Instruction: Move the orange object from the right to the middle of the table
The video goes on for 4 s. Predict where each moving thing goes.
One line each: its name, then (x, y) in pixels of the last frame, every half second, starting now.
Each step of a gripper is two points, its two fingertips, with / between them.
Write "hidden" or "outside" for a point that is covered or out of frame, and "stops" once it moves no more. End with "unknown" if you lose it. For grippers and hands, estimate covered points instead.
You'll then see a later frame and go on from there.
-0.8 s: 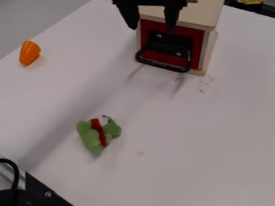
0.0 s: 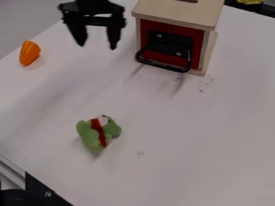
orange plastic toy: (30, 52) (30, 52) (30, 52) (29, 53) (37, 52) (47, 51) (57, 50) (90, 71) (110, 84)
black robot gripper: (82, 46)/(113, 49) (38, 54)/(68, 56) (23, 54)/(51, 55) (17, 54)/(45, 55) (26, 56)/(52, 57) (37, 58)/(60, 59) (48, 61)/(69, 61) (82, 82)/(102, 83) (102, 94)/(122, 96)

